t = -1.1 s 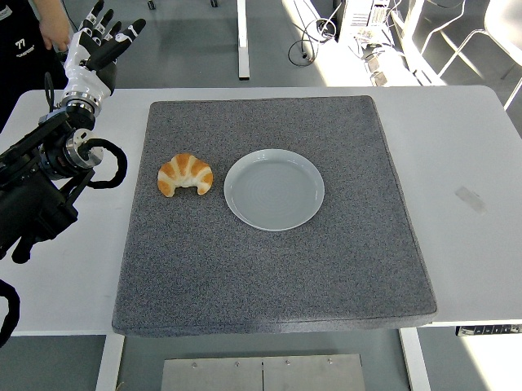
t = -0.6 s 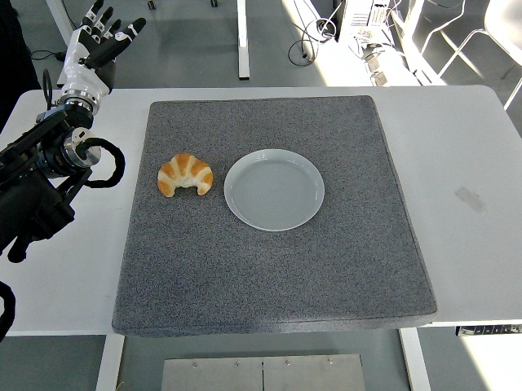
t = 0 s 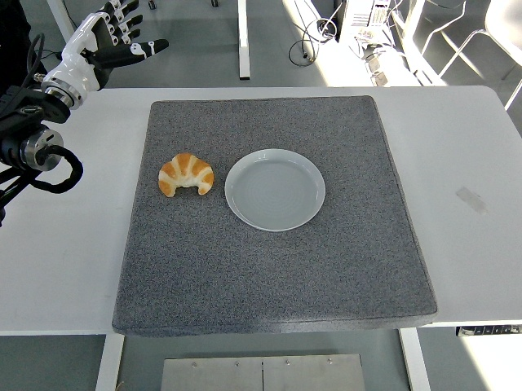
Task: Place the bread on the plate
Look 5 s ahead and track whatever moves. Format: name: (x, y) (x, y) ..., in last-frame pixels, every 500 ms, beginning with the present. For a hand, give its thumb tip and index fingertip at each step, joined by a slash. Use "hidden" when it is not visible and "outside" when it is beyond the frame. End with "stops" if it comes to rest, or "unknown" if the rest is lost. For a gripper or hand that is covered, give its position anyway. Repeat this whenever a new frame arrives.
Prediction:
croissant: (185, 173) (185, 173) (185, 173) (185, 173) (185, 173) (185, 173) (186, 174) (187, 175) (184, 175) (183, 163) (202, 135)
black and white robot hand: (167, 43)/(139, 32) (165, 97)/(145, 57) (166, 148)/(160, 91) (168, 175)/(176, 116) (174, 189)/(190, 131) (177, 192)/(195, 138) (180, 192)/(199, 148) (183, 188)/(200, 156) (182, 181)/(196, 158) (182, 167)/(195, 146) (201, 139)/(214, 117)

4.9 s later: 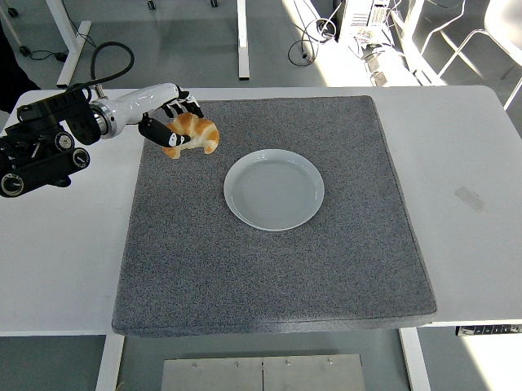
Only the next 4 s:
croissant: (191, 134) (237, 140) (261, 159) (262, 173) (263, 182) stops
black and white robot hand: (190, 138)/(203, 116) (236, 145)/(251, 124) (261, 164)/(276, 143) (263, 178)/(278, 157) (263, 190)/(281, 158) (263, 179)/(278, 125) (261, 104)/(241, 61) (215, 50)/(182, 33) (136, 14)/(114, 9)

